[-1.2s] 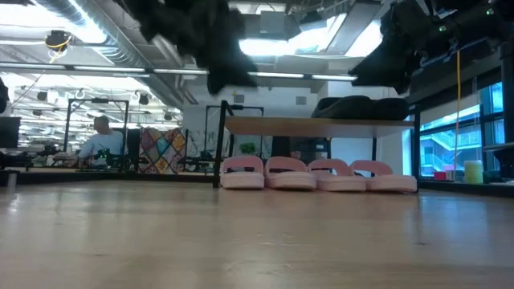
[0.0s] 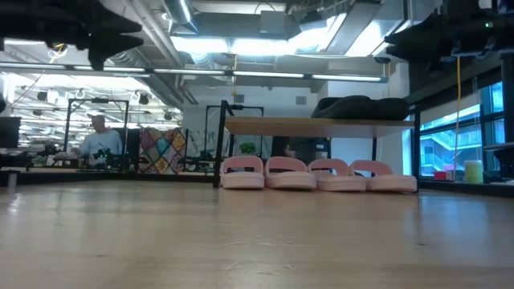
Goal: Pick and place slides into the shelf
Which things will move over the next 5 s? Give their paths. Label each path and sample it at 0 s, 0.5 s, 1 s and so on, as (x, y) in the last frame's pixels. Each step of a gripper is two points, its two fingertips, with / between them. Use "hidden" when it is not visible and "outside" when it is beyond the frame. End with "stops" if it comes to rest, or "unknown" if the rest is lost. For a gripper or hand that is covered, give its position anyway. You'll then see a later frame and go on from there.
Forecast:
robot's left gripper: (145, 42)/(144, 30) (143, 75)/(143, 65) (142, 91)/(144, 85) stops
robot's right gripper: (385, 41)/(385, 51) (390, 54)/(388, 65) (388, 77)/(387, 86) (401, 91)/(394, 102) (402, 90)/(394, 102) (402, 90)/(394, 102) (395, 96)/(390, 106) (392, 87)/(389, 97) stops

